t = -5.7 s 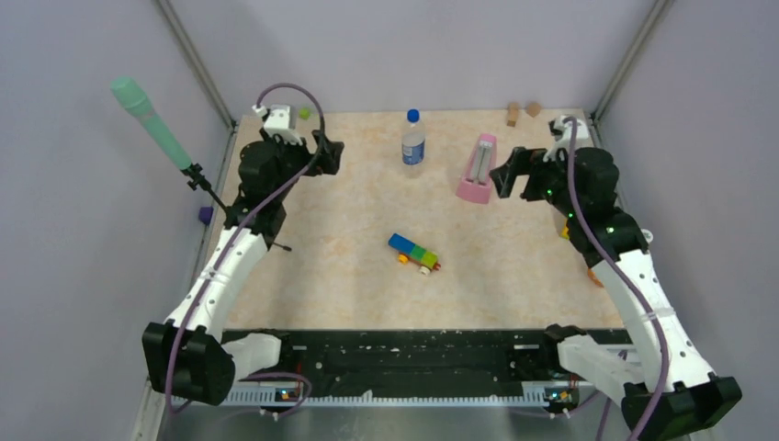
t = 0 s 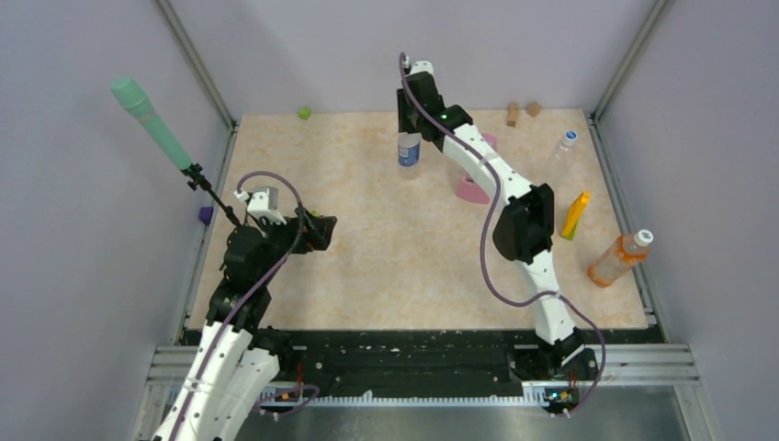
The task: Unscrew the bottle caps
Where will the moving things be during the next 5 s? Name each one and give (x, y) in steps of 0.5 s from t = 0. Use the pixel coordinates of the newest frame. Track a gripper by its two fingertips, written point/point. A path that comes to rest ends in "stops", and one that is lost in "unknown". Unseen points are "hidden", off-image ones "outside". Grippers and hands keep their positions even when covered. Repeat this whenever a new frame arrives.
clear bottle with blue cap and label: (409, 144) (405, 203) (391, 260) (383, 273) (383, 280) (383, 274) stops
robot's left gripper: (303, 218)/(334, 217) (341, 216)/(365, 226) (379, 247)/(396, 269) (389, 264)/(405, 285) (393, 273)/(406, 292) (393, 275)/(401, 285) (385, 265)/(391, 280) (381, 258)/(383, 274) stops
robot's right gripper: (402, 122)/(413, 121) (409, 176)/(419, 174) (402, 239)/(409, 237) (403, 246)/(408, 244) (405, 246)/(409, 244) (408, 247)/(418, 245) (430, 248)/(440, 247) (428, 267)/(433, 265) (430, 271)/(432, 269) (428, 276)/(431, 273) (425, 266)/(427, 264)

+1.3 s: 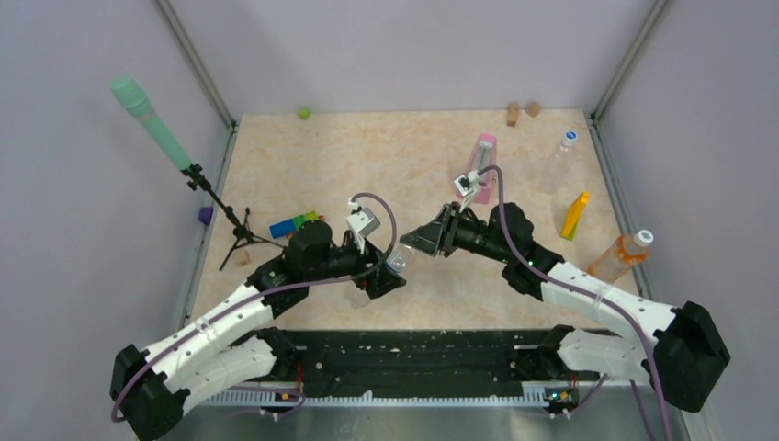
robot's left gripper: (388, 258)/(405, 281) (390, 268)/(406, 291) (398, 282)/(403, 289) (385, 264)/(394, 277) (381, 257)/(385, 273) (384, 257)/(386, 272) (385, 258)/(388, 273) (384, 258)/(387, 274) (384, 257)/(386, 273) (387, 261)/(389, 277) (382, 271)/(384, 285)
robot's right gripper: (402, 237)/(407, 235) (404, 248)/(408, 246) (408, 248)/(412, 246) (420, 248)/(433, 248) (430, 261)/(436, 260) (429, 269)/(431, 267) (429, 276)/(432, 273) (425, 268)/(427, 266) (424, 266)/(426, 264) (421, 262)/(423, 253) (418, 264)/(418, 253)

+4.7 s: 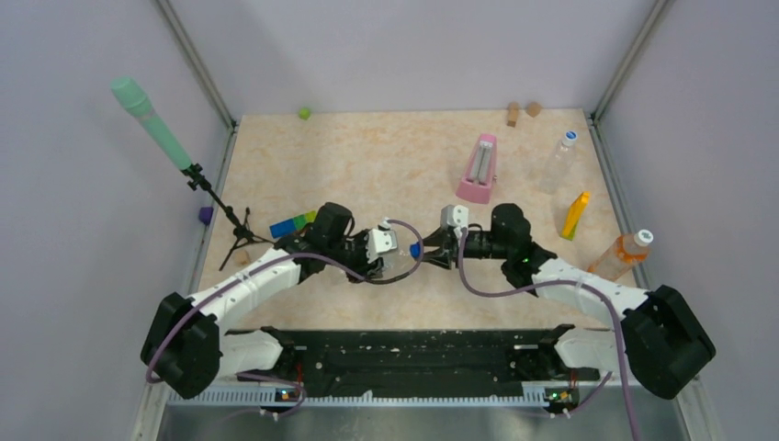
robot's left gripper: (380, 262)/(383, 276) (390, 264)/(391, 278) (380, 248)/(385, 263) (378, 239)/(384, 254) (379, 249)/(384, 265) (375, 253)/(378, 268) (374, 254)/(377, 269) (379, 248)/(381, 263) stops
robot's right gripper: (414, 256)/(415, 245) (423, 254)/(425, 244) (436, 238)/(451, 225) (471, 245)/(487, 245) (442, 252)/(454, 253) (442, 227)/(459, 227) (433, 237)/(448, 238) (422, 240)/(430, 247) (424, 246)/(429, 252) stops

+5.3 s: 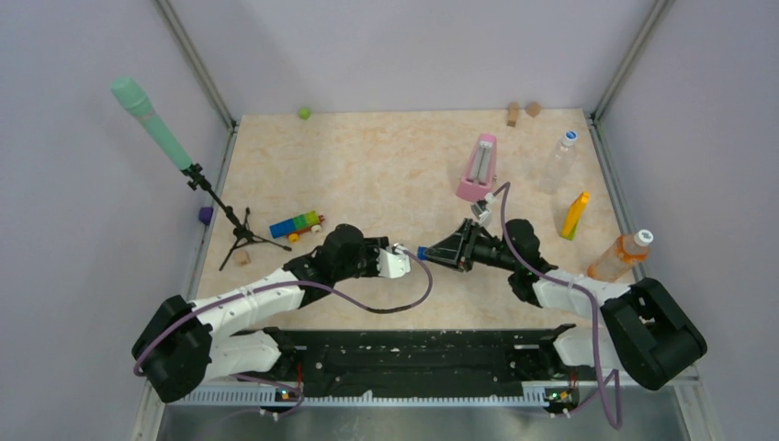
robot's left gripper: (381, 244)/(383, 259) (381, 244)/(383, 260) (381, 247)/(383, 262) (387, 255)/(388, 271) (388, 260)/(388, 276) (389, 254)/(391, 270) stops
robot's right gripper: (423, 252)/(425, 256) (421, 253)/(423, 257) (420, 255)/(422, 257) (421, 261)/(424, 254) (423, 267)/(425, 257) (432, 258)/(446, 242) (423, 255)/(430, 257) (428, 257)/(431, 259) (426, 265)/(429, 261) (427, 269)/(430, 259) (437, 253)/(448, 241)

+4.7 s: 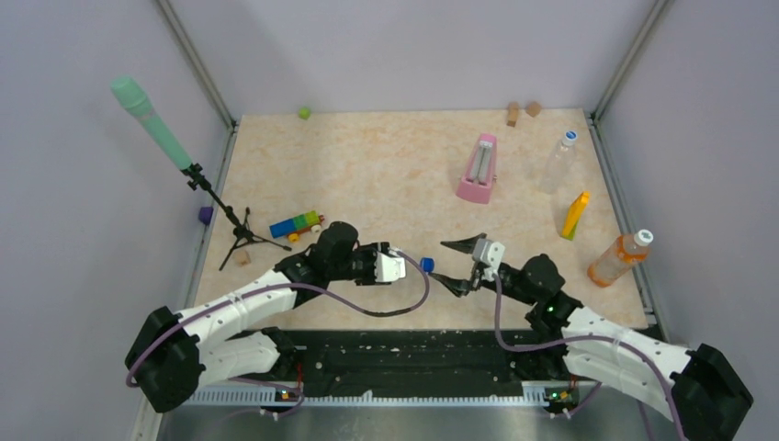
robot's right gripper: (429, 270)/(440, 243) (434, 249)/(443, 247) (426, 254)/(432, 256) (425, 258)/(429, 260) (422, 259)/(425, 260) (415, 263)/(418, 261) (415, 269)/(417, 260) (422, 268)/(431, 245) (424, 257)/(433, 245) (418, 248)/(423, 247) (417, 251)/(422, 248)

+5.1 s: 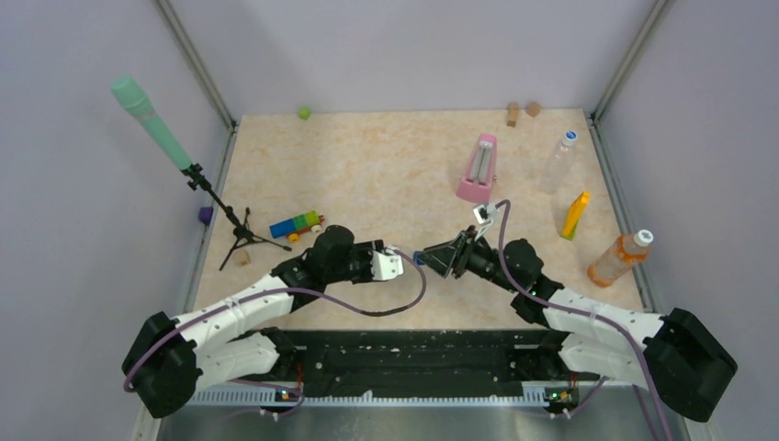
robot's right gripper: (417, 253)/(424, 249) (417, 255)/(424, 250) (419, 258)/(422, 254) (419, 270)/(421, 260) (432, 276)/(443, 249) (423, 255)/(432, 251) (422, 258)/(428, 257) (419, 260)/(423, 258) (420, 268)/(423, 258) (425, 271)/(430, 253) (437, 252)/(447, 239)

